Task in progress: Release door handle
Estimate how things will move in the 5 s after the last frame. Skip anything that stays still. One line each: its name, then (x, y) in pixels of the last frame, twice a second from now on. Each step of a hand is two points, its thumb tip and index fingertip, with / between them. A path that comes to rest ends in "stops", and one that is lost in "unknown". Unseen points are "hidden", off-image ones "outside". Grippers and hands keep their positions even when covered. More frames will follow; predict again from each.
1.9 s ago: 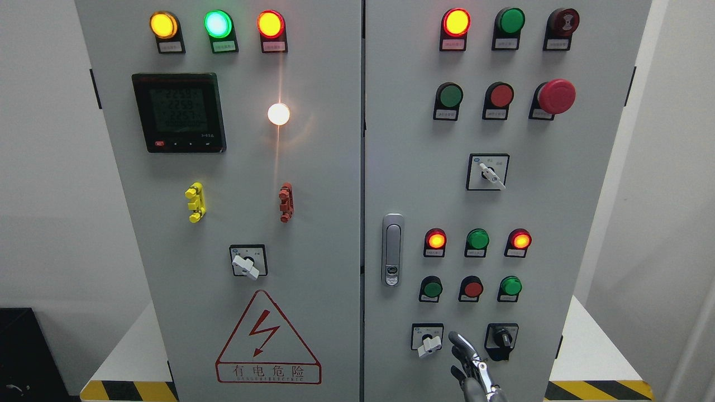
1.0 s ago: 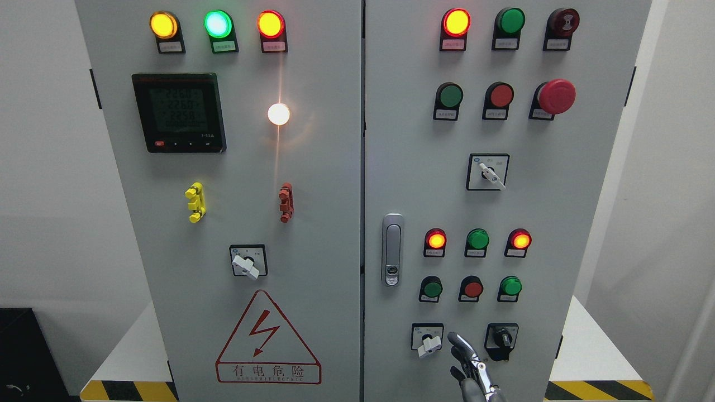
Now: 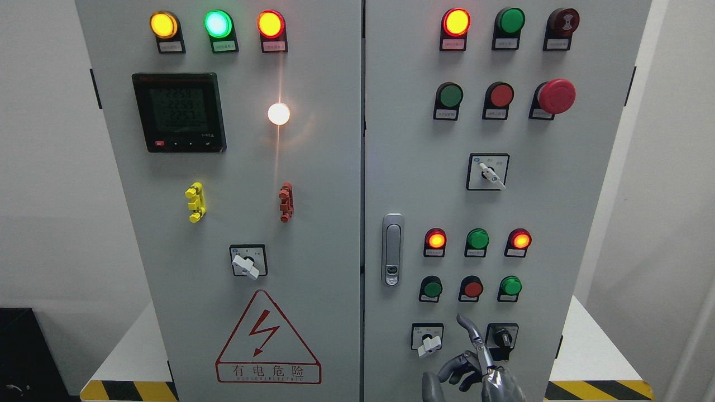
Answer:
right robot hand: (427, 374)/(459, 316) (406, 369)/(438, 308) (389, 361)/(418, 297) (379, 351)/(406, 286) (374, 341)/(397, 276) (373, 339)/(395, 274) (372, 336)/(392, 271) stops

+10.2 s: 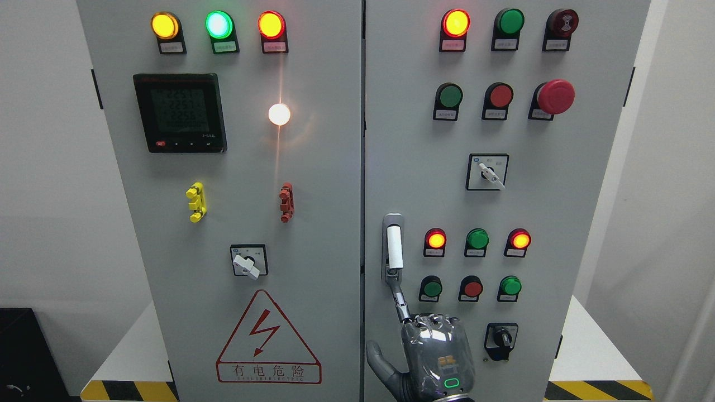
right robot hand: (370, 342)/(391, 278) (370, 341)/(391, 277) (370, 340)/(392, 276) (370, 339)/(392, 276) (370, 336)/(393, 275) (371, 333)/(393, 274) (372, 332)/(394, 276) (373, 329)/(395, 293) (374, 326)/(399, 301) (374, 320)/(403, 310) (372, 313)/(407, 316)

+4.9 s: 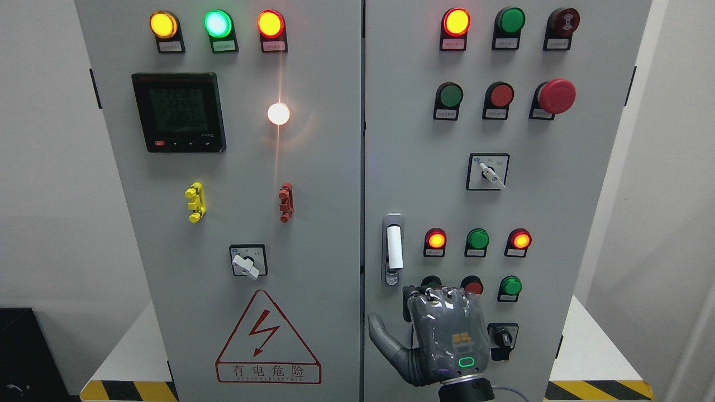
right robot hand: (372, 314)/(407, 316) (372, 308)/(410, 315) (369, 304)/(410, 313) (370, 293)/(412, 305) (370, 280)/(412, 295) (371, 274)/(412, 288) (372, 271)/(413, 284) (376, 267)/(416, 282) (381, 264)/(418, 280) stops

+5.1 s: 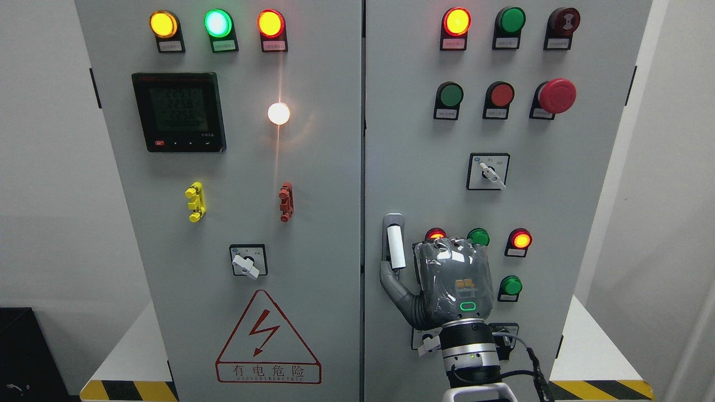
right robot hand: (384, 262)/(420, 279) (387, 260)/(421, 279) (388, 260)/(422, 279) (389, 260)/(423, 279) (389, 259)/(423, 278) (392, 258)/(427, 277) (395, 257)/(429, 275) (397, 256)/(430, 274) (398, 256)/(432, 274) stops

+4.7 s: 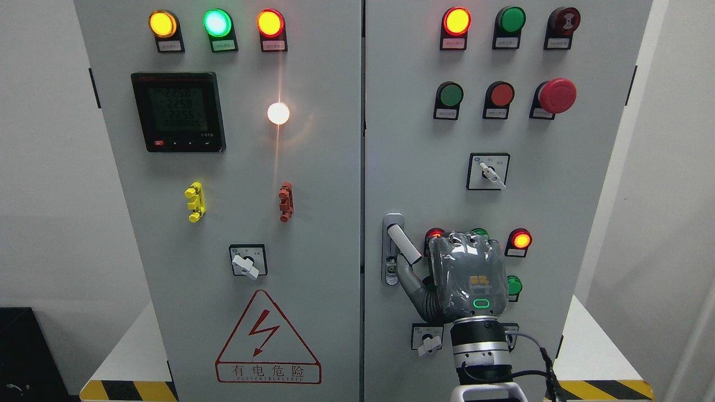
right robot hand: (400, 255)/(433, 272) (403, 251)/(437, 270) (406, 249)/(439, 268) (407, 246)/(440, 266) (408, 245)/(441, 265) (409, 244)/(442, 265) (409, 245)/(443, 265) (409, 245)/(443, 265) stops

